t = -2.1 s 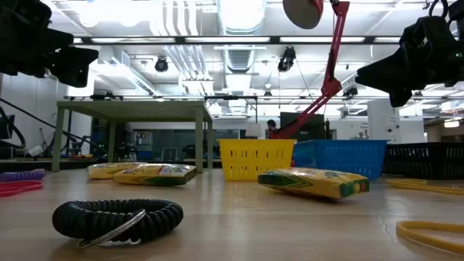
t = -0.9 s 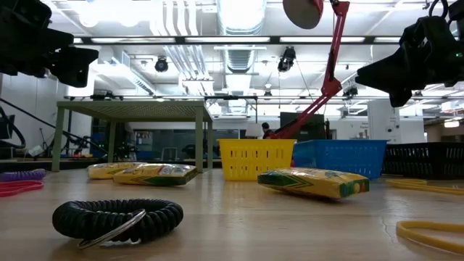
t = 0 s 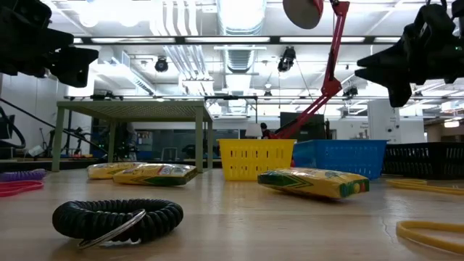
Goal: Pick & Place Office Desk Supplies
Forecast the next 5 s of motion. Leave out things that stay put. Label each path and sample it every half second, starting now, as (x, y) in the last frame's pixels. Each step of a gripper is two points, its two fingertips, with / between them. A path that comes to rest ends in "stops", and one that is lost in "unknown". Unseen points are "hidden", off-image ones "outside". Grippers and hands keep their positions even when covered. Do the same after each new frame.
robot's right gripper: (356, 65)/(354, 73) (387, 1)/(376, 13) outside outside/(350, 0) outside (316, 32)/(312, 43) (314, 79)/(316, 85) (364, 89)/(369, 96) (396, 138)/(403, 141) (404, 180)/(413, 178) (384, 181)/(395, 180)

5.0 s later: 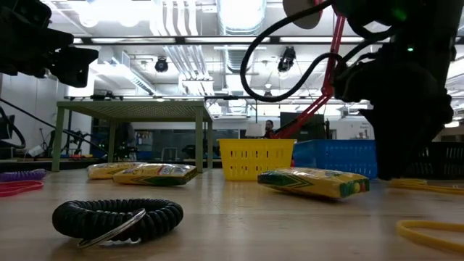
yellow rubber band: (428, 186) (428, 186) (424, 185) (416, 171) (382, 137) (357, 127) (350, 137) (343, 147) hidden hidden hidden
robot's right gripper: (384, 181)/(395, 180) (396, 194)/(407, 193) (409, 194)/(409, 194) (395, 168)/(395, 168) (371, 107)/(371, 107) (333, 68)/(333, 68) (326, 87)/(326, 87) (332, 130)/(332, 130) (337, 155)/(337, 155) (327, 156)/(330, 155) (324, 154)/(330, 153)

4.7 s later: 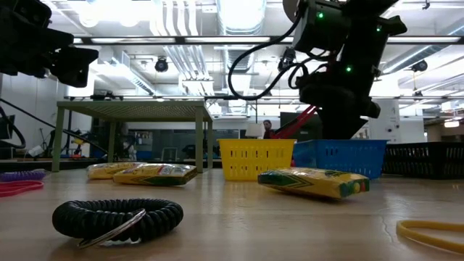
robot's right gripper: (325, 156)/(330, 155) (319, 137)/(324, 138) (342, 77)/(348, 86) (442, 74)/(458, 91) outside outside outside outside outside outside (443, 71)/(443, 71)

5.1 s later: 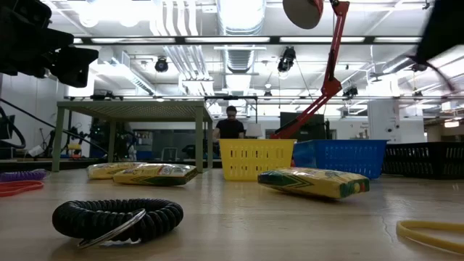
red rubber band: (425, 73) (362, 75) (342, 106) hidden hidden hidden hidden hidden hidden hidden hidden
robot's right gripper: (416, 64)/(416, 64) (355, 64)/(355, 64) (339, 91)/(339, 91) (332, 134)/(332, 134) (334, 142)/(334, 142) (328, 140)/(335, 142) (317, 125)/(324, 127) (320, 72)/(325, 78) (369, 54)/(370, 64) outside outside

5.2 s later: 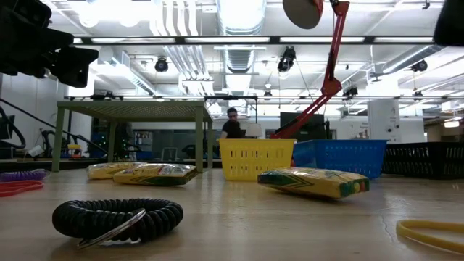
yellow rubber band: (442, 236) (442, 236) (442, 236) (442, 236) (440, 236) (436, 237) (432, 237) stops
robot's right gripper: outside outside outside outside (460, 175)/(460, 175) (344, 77)/(344, 77) (370, 64)/(370, 64) outside outside outside outside

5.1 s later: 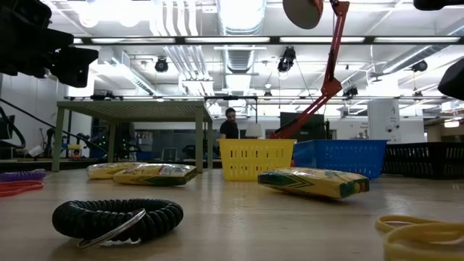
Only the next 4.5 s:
yellow rubber band: (431, 239) (432, 239) (439, 241) (444, 215) (400, 78) (366, 32) (344, 63) (331, 107) (334, 132) hidden
robot's right gripper: outside outside outside outside (430, 73)/(430, 73) (373, 5)/(373, 5) (335, 55)/(335, 55) (333, 94)/(333, 94) (344, 139)/(344, 139) (348, 161)/(348, 161)

